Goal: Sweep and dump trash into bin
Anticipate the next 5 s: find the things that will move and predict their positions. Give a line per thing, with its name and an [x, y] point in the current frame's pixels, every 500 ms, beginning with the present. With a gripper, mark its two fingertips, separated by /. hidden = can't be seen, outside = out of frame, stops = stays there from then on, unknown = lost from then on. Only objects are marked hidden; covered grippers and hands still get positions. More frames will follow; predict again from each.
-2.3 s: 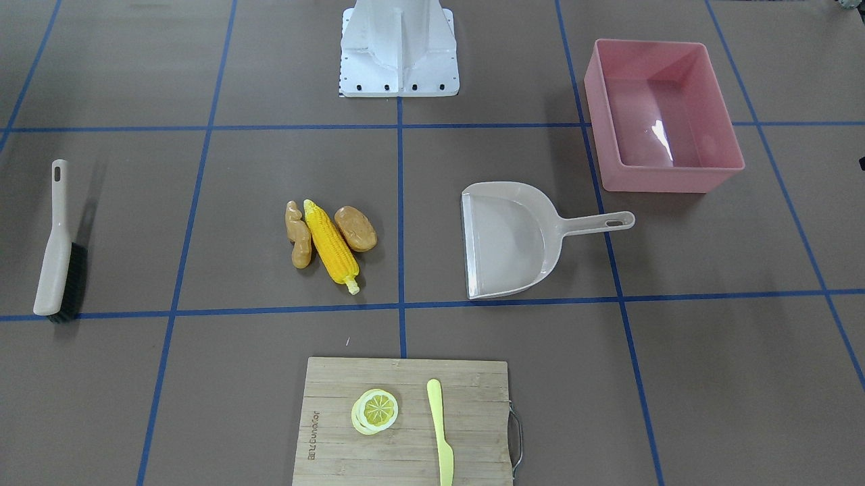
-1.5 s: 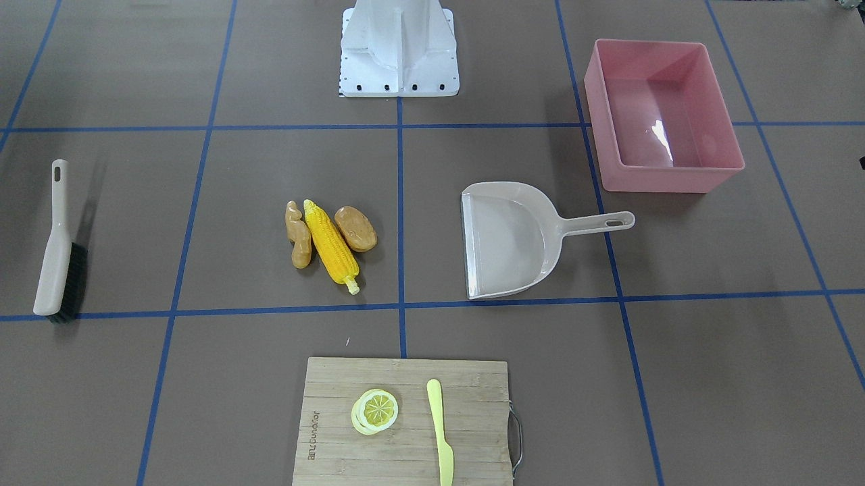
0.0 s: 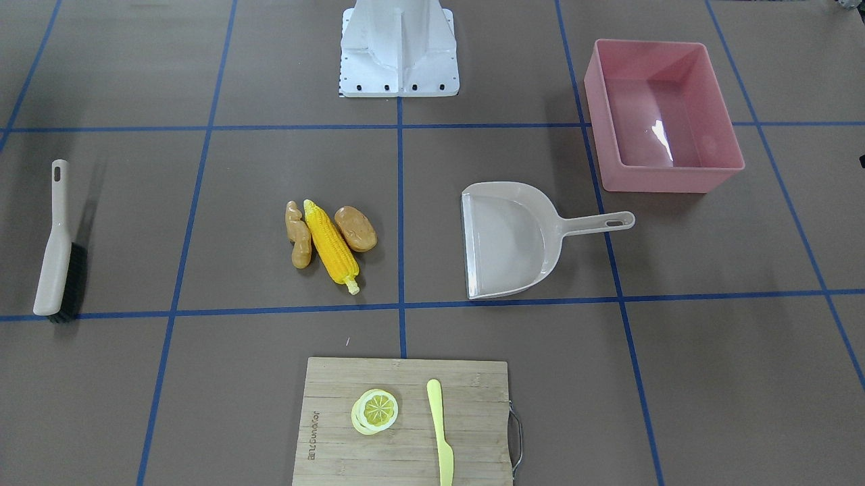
white hand brush with black bristles: [58, 254] [58, 254] [58, 254] [58, 255] [56, 257] [46, 265] [38, 270] [35, 272] [44, 264] [69, 243] [94, 223]
robot's left gripper: outside/[862, 169] outside/[862, 169] outside/[863, 168] outside/[863, 163] outside/[860, 152] outside/[842, 141] [853, 152]/[782, 135] [713, 153]/[655, 122] [640, 157]/[600, 121] [623, 199]/[596, 159] [602, 227]/[582, 186]
robot's right gripper: outside [39, 193]/outside [80, 188]/[28, 187] [85, 185]/[36, 184] [79, 188]/[55, 188] [77, 189]/[61, 189] [68, 200]/[53, 199] [67, 203]/[51, 203] [69, 191]/[54, 192] [79, 194]/[63, 196] [101, 150]/[87, 154]

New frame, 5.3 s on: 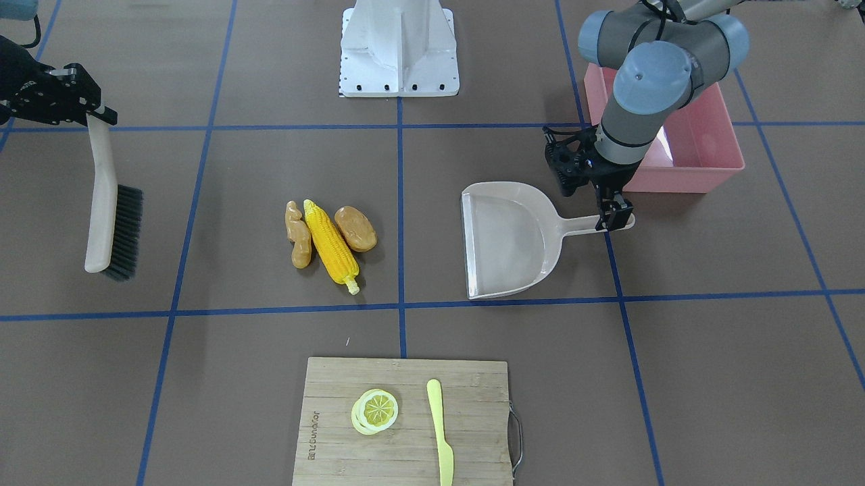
white hand brush with black bristles: [108, 211] [164, 215] [215, 219] [233, 223] [249, 225] [258, 222] [261, 220] [264, 216] [268, 211] [279, 208] [290, 204]
white dustpan: [518, 238] [518, 238] [517, 237] [516, 234] [511, 233] [489, 238] [460, 252] [442, 241] [426, 230] stops
robot's left gripper: [598, 230]/[580, 189] [591, 242]/[575, 202] [584, 251]/[569, 214] [575, 239]/[568, 218] [572, 231]/[567, 217] [549, 236]/[543, 221] [521, 249]/[516, 234] [495, 240]/[492, 225] [479, 232]/[477, 218] stops
robot's right gripper: [118, 124]/[105, 129] [153, 125]/[141, 132] [218, 141]/[207, 147] [244, 154]/[234, 160] [255, 149]/[246, 155] [263, 147]/[254, 153] [265, 144]/[256, 150] [270, 136]/[262, 142] [275, 133]/[266, 139] [284, 132]/[276, 137] [292, 128]/[284, 134]

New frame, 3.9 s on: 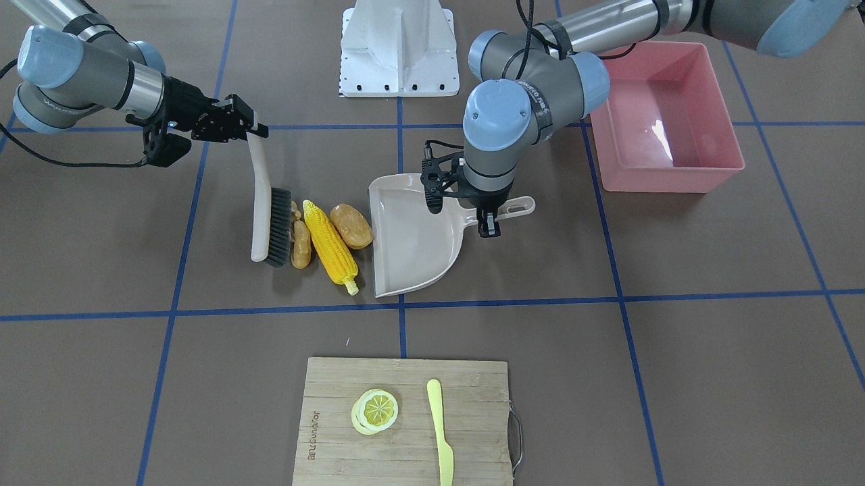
white hand brush with black bristles: [266, 212] [277, 208] [288, 204] [317, 201] [358, 199] [365, 196] [368, 195] [337, 214] [312, 232] [330, 240] [353, 226]
yellow corn cob: [330, 246] [334, 246] [339, 247] [359, 247] [391, 246] [401, 248] [410, 250] stops
brown potato: [351, 225] [355, 223] [359, 221] [382, 221] [419, 221] [435, 225] [449, 230] stops
tan ginger root: [299, 235] [304, 237] [309, 238] [330, 240] [364, 243] [366, 243] [366, 243] [366, 243] [366, 243] [367, 243] [379, 238]
robot's right gripper: [273, 133]/[265, 139] [284, 132]/[276, 137] [290, 129]/[282, 134] [316, 124]/[308, 130] [357, 125]/[348, 131] [391, 121]/[381, 127] [377, 115]/[366, 120] [319, 130]/[309, 135] [307, 154]/[296, 160] [322, 165]/[312, 172] [346, 152]/[336, 158]

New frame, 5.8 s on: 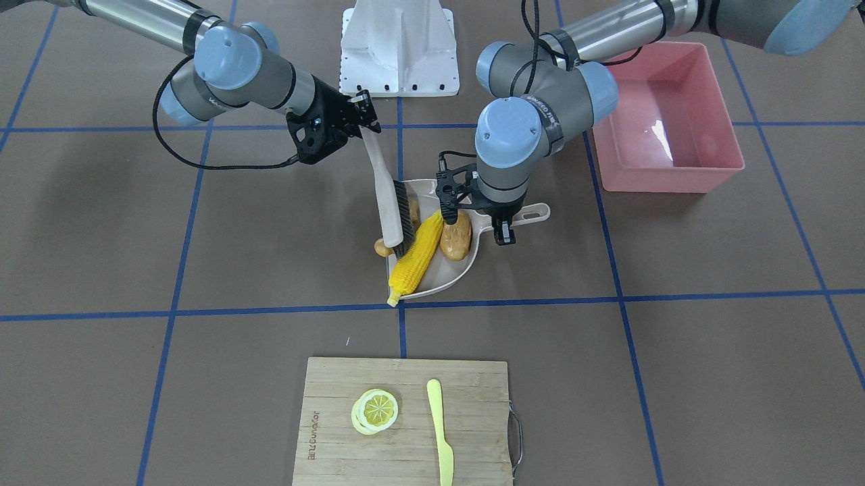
white hand brush with black bristles: [391, 203] [381, 204] [371, 205] [301, 234] [193, 275] [116, 275] [58, 278] [38, 291] [19, 303] hidden hidden
white dustpan: [441, 235] [437, 235] [433, 236] [426, 235] [429, 228] [485, 199] [536, 169] [579, 133] [621, 97] [647, 87] [665, 83]
yellow corn cob: [416, 257] [412, 257] [409, 257] [401, 256] [405, 249] [464, 222] [519, 191] [562, 151] [605, 112] [633, 100] [653, 95]
brown potato: [456, 236] [452, 237] [449, 237] [443, 237] [450, 230] [508, 199] [562, 167] [604, 131] [646, 95] [671, 86] [689, 83]
tan ginger root: [399, 229] [396, 228] [394, 227] [387, 226] [388, 220] [439, 191] [488, 160] [531, 125] [574, 89] [602, 78] [622, 74]
robot's left gripper: [496, 239]/[493, 224] [494, 239]/[491, 225] [488, 241]/[486, 226] [474, 244]/[472, 229] [497, 243]/[493, 228] [557, 211]/[549, 195] [610, 160]/[601, 145] [661, 116]/[651, 102] [692, 93]/[683, 80] [717, 90]/[707, 78] [734, 91]/[725, 80]
robot's right gripper: [384, 130]/[373, 136] [397, 119]/[387, 125] [377, 121]/[366, 127] [312, 152]/[301, 158] [194, 195]/[183, 200] [118, 192]/[107, 195] [97, 196]/[85, 200] [109, 225]/[95, 229] [54, 227]/[37, 232] [0, 176]/outside [2, 148]/outside

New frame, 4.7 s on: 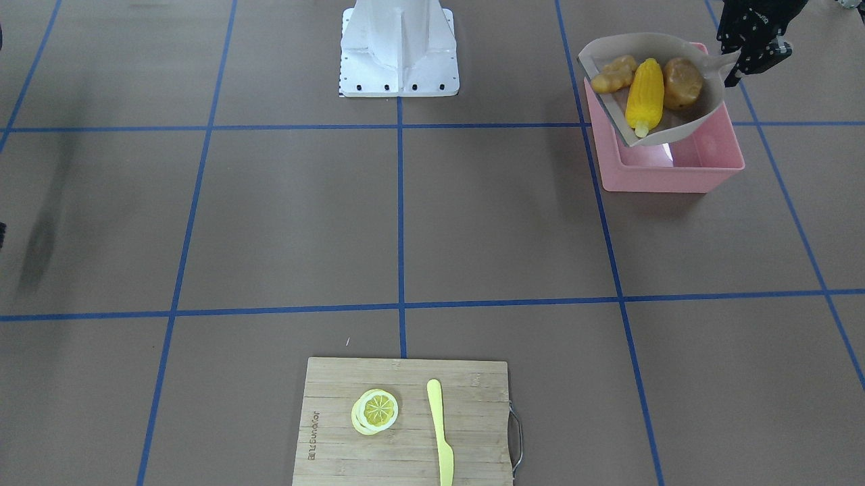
white dustpan: [658, 84] [671, 83] [681, 81] [690, 78] [698, 76] [703, 66] [708, 56] [712, 44] stops
yellow corn cob: [646, 96] [660, 94] [671, 92] [681, 89] [690, 87] [696, 77] [703, 66] [689, 75] [650, 115] stops
brown potato: [683, 84] [696, 83] [705, 80] [713, 76] [721, 72] [726, 59] [731, 45] [719, 66] [696, 101] [684, 121] [681, 126]
tan ginger root: [615, 74] [629, 73] [640, 72] [650, 70] [660, 68] [666, 61] [671, 53] [641, 92] [617, 110] [613, 105] [612, 104]
robot's left gripper: [727, 90]/[717, 78] [740, 91]/[731, 80] [749, 90]/[740, 79] [758, 84]/[749, 73] [760, 72]/[751, 60] [767, 51]/[758, 39] [774, 30]/[764, 17] [775, 10]/outside outside stops
robot's right gripper: [1, 161]/outside [1, 140]/outside outside outside outside outside [1, 174]/outside [2, 177]/outside [11, 175]/outside [16, 179]/outside outside

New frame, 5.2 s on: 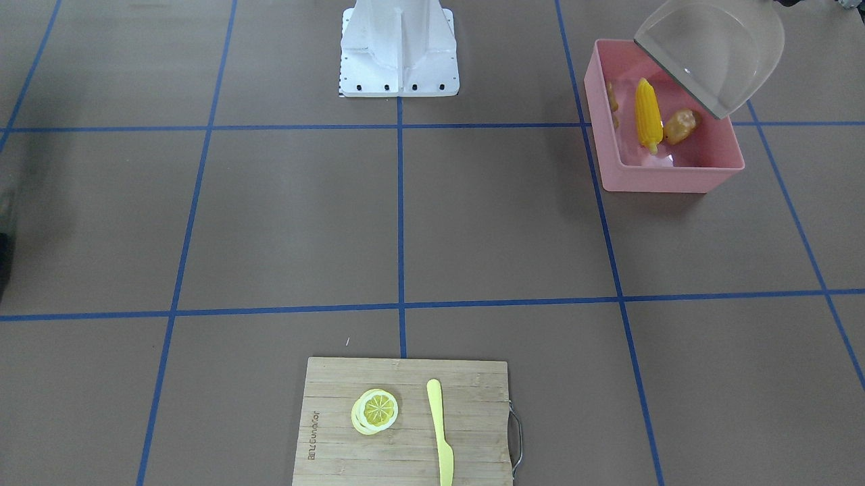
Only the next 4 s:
white dustpan: [716, 46] [725, 61] [727, 98] [715, 173] [650, 176] [588, 178] [529, 179] [488, 182] [465, 186]
robot's left gripper: outside [774, 11]/[760, 1] [777, 50]/[760, 41] [764, 120]/[745, 109] [704, 146]/[688, 132] [639, 165]/[632, 150] [566, 192]/[564, 177] [532, 193]/[530, 178] [520, 194]/[518, 180]

